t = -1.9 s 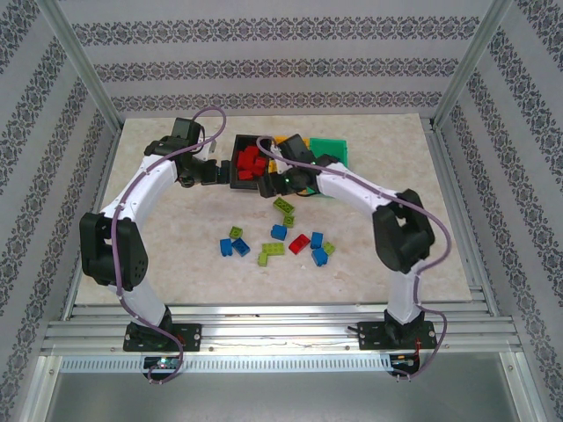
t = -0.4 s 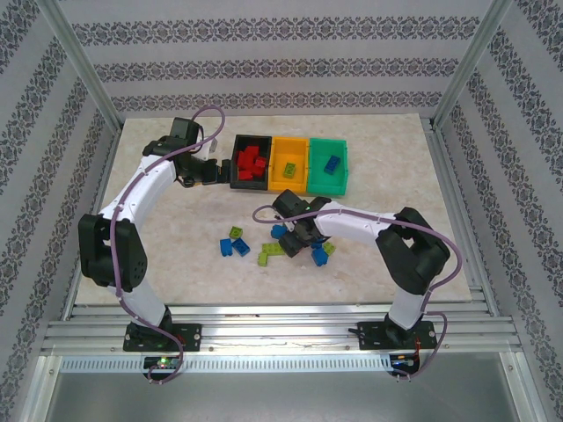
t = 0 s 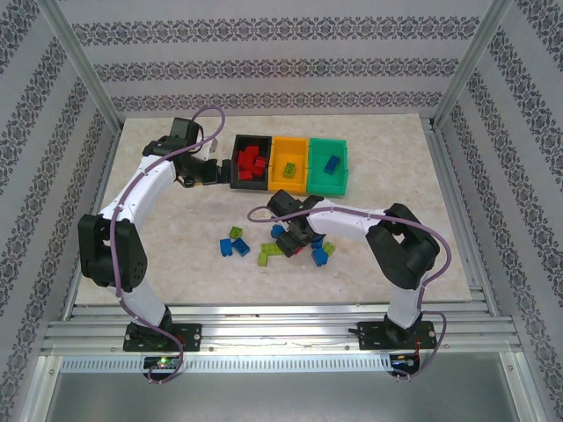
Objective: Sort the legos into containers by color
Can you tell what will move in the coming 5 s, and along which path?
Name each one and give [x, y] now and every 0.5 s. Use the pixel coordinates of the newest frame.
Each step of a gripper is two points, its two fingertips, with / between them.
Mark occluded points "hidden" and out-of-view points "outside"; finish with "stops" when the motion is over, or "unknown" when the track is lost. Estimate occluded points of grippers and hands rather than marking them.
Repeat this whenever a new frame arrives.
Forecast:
red lego brick: [299, 244] [300, 245] hidden hidden hidden hidden [261, 156] stops
robot's right gripper: [289, 248]/[306, 234] [287, 249]/[304, 235] [292, 254]/[310, 240] [290, 253]/[304, 243] [285, 229]/[300, 219] [249, 165]/[268, 160] [260, 185]/[279, 180] [278, 212]/[297, 206] [276, 213]/[293, 206] [281, 211]/[289, 208] [276, 188]/[284, 185]

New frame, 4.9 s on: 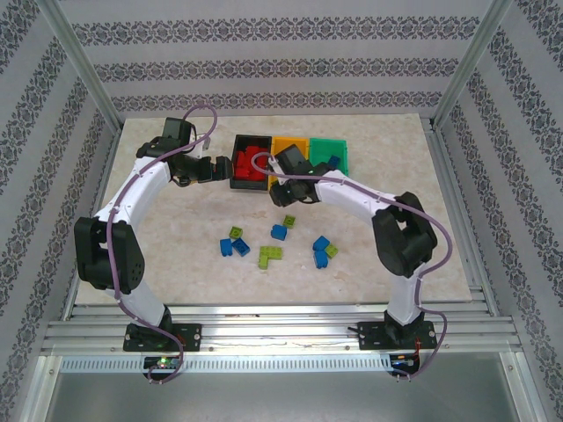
small green lego brick: [289, 222] [289, 222] [289, 222] hidden hidden hidden hidden [285, 164] stops
robot's right gripper: [278, 196]/[285, 193] [275, 154]/[289, 152] [280, 196]/[295, 191] [285, 221]/[301, 217] [277, 221]/[293, 218] [283, 222]/[292, 219] [285, 182]/[296, 180] [281, 179]/[296, 176] [275, 223]/[289, 214] [273, 257]/[284, 246] [269, 263]/[279, 250]

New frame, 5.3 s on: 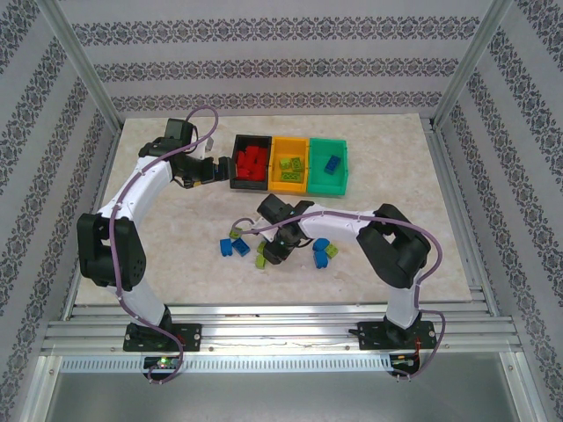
long green lego brick: [267, 251] [275, 206] [281, 171] hidden hidden [283, 164] stops
robot's right gripper: [271, 258]/[277, 251] [267, 233]/[273, 228] [279, 178]/[286, 177] [277, 160]/[290, 161] [272, 193]/[285, 191] [261, 244]/[273, 236] [258, 262]/[270, 253] [254, 265]/[264, 258] [252, 249]/[258, 245] [275, 187]/[282, 186] [288, 147]/[295, 147]

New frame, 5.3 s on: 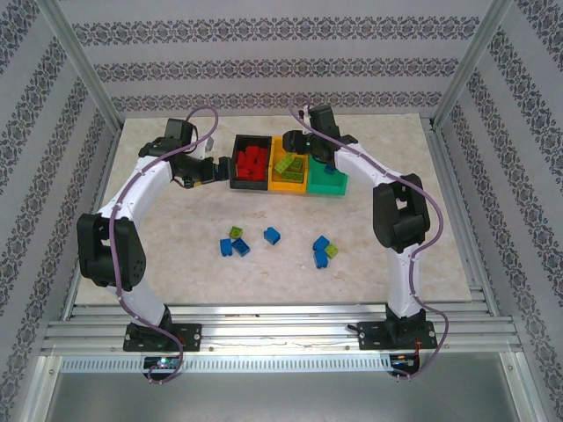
small green lego brick: [236, 232] [236, 232] [236, 232] [236, 232] [236, 232] [236, 232] [235, 232] [236, 231] [239, 223] [246, 208] [271, 183]
robot's left gripper: [206, 180]/[232, 174] [206, 180]/[232, 175] [210, 192]/[236, 187] [232, 216]/[256, 218] [228, 226]/[248, 230] [226, 229]/[244, 234] [231, 233]/[242, 237] [234, 234]/[242, 236] [237, 222]/[245, 225] [243, 211]/[251, 213] [273, 173]/[281, 174]
robot's right gripper: [286, 141]/[298, 142] [287, 167]/[300, 165] [299, 190]/[313, 185] [311, 205]/[325, 200] [312, 203]/[327, 198] [310, 205]/[324, 199] [308, 206]/[323, 200] [305, 208]/[319, 202] [305, 206]/[320, 200] [311, 201]/[327, 195] [320, 199]/[336, 194]

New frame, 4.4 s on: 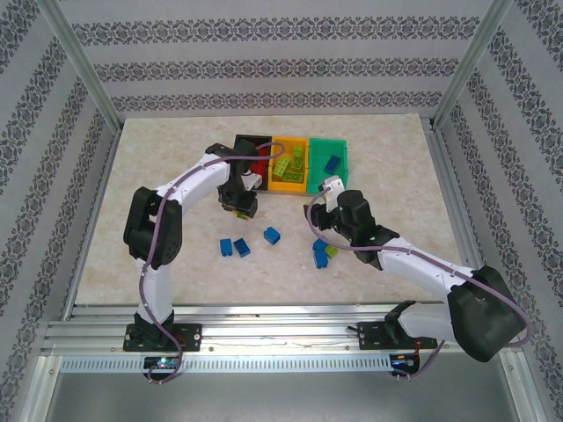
small green lego brick: [241, 214] [267, 186] [290, 175] stops
small green lego brick: [331, 251] [331, 251] [331, 251] [331, 251] [331, 251] [331, 251] hidden [331, 251] hidden hidden [292, 168]
robot's left gripper: [240, 214]/[248, 216] [267, 186]/[275, 186] [278, 160]/[295, 161] [263, 179]/[283, 181] [247, 177]/[266, 176] [248, 181]/[267, 180] [248, 183]/[267, 182] [249, 184]/[268, 183] [249, 183]/[268, 182] [243, 183]/[264, 182] [239, 180]/[260, 180]
robot's right gripper: [308, 203]/[323, 197] [320, 199]/[336, 194] [318, 200]/[334, 196] [319, 200]/[334, 197] [321, 206]/[336, 204] [330, 240]/[346, 242] [328, 255]/[346, 258] [320, 249]/[338, 251] [322, 247]/[334, 248] [302, 190]/[315, 190] [279, 153]/[294, 153]

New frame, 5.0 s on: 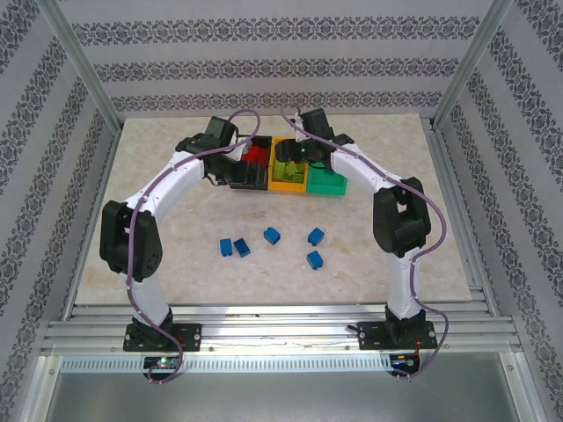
small green lego brick: [292, 168] [296, 177] [296, 178] [296, 178] [296, 178] [296, 178] [296, 178] [296, 178] [296, 178] hidden hidden
blue lego brick: [316, 236] [316, 236] hidden hidden hidden hidden hidden [321, 171] stops
robot's left gripper: [239, 180]/[260, 180] [241, 180]/[261, 180] [244, 182]/[264, 181] [245, 183]/[265, 182] [246, 183]/[266, 182] [247, 183]/[266, 182] [247, 184]/[267, 182] [250, 194]/[271, 197] [259, 210]/[279, 217] [265, 224]/[284, 236] [264, 230]/[282, 241]
robot's right gripper: [279, 153]/[294, 152] [287, 196]/[303, 193] [307, 233]/[323, 229] [309, 241]/[325, 237] [306, 239]/[320, 235] [306, 235]/[319, 232] [315, 180]/[328, 180] [314, 162]/[331, 163] [324, 197]/[341, 198] [322, 201]/[338, 202] [322, 200]/[338, 201]

